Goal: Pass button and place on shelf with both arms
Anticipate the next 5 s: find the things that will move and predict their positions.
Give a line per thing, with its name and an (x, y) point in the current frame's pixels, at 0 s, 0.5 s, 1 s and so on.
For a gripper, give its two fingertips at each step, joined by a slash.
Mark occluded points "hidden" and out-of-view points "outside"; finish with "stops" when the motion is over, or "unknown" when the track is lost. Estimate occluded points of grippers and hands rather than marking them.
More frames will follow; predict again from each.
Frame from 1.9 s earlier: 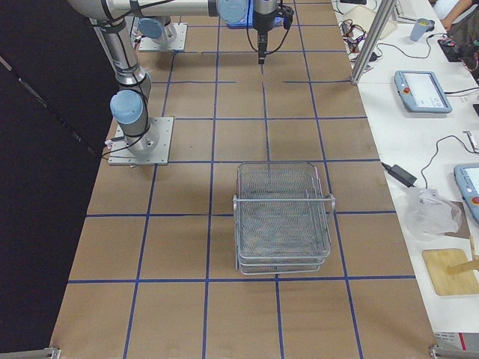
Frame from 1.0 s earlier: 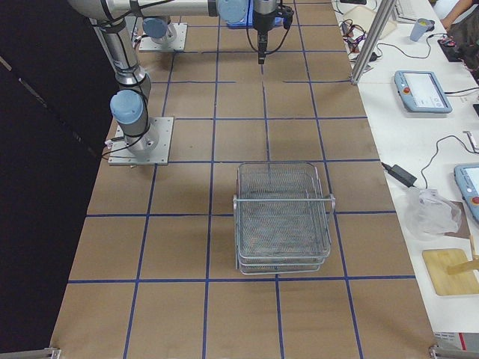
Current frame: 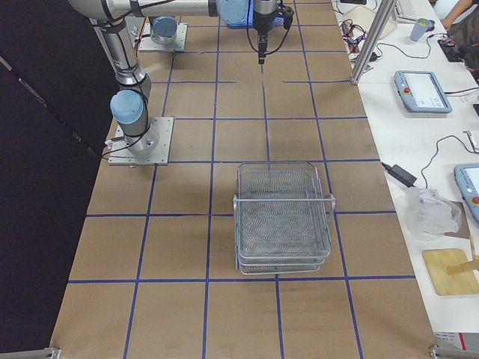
robot's left gripper: outside/(259, 3) (266, 6)/(255, 11) (266, 9)/(254, 12) (266, 12)/(254, 15) (264, 14)/(256, 16) (266, 11)/(260, 13) (272, 10)/(266, 11) (273, 14)/(266, 15) (272, 18)/(265, 19) (272, 21)/(264, 22) (270, 23)/(262, 23)
robot's right gripper: (262, 49)/(261, 64) (262, 49)/(261, 64) (262, 49)/(261, 64) (262, 49)/(261, 64) (262, 49)/(261, 64) (262, 48)/(262, 63) (268, 32)/(268, 50) (267, 25)/(275, 43) (269, 20)/(286, 33) (263, 15)/(284, 23) (261, 22)/(283, 25)

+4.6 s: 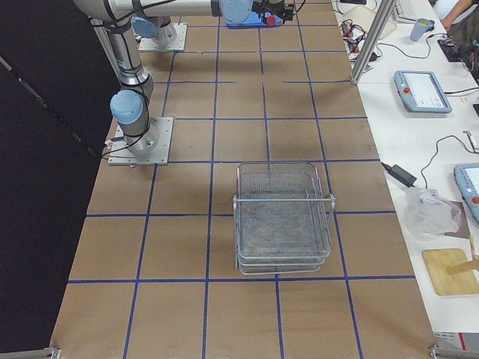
red push button: (270, 20) hidden hidden hidden hidden (268, 16) (267, 15) (268, 18) (276, 39) (283, 64) (285, 107)
robot's left gripper: (272, 21)/(264, 22) (269, 23)/(261, 23) (273, 20)/(265, 21) (275, 20)/(267, 21) (275, 19)/(266, 20) (272, 18)/(264, 19) (270, 17)/(262, 17) (271, 15)/(262, 16) (276, 7)/(256, 9) outside/(258, 1) outside
robot's right gripper: (261, 17)/(283, 23) (261, 24)/(283, 26) (257, 24)/(279, 26) (256, 21)/(279, 23) (256, 17)/(278, 19) (256, 13)/(278, 15) (261, 15)/(273, 15) (264, 14)/(273, 15) (266, 18)/(275, 19) (284, 75)/(293, 77) (288, 149)/(298, 152)

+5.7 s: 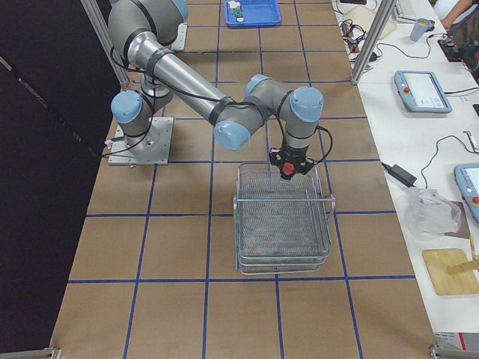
robot's right gripper: (282, 173)/(292, 176) (280, 176)/(290, 179) (279, 175)/(289, 179) (268, 158)/(293, 169) (268, 107)/(291, 118) (263, 59)/(279, 72) (260, 40)/(266, 54) (265, 44)/(267, 59) stops

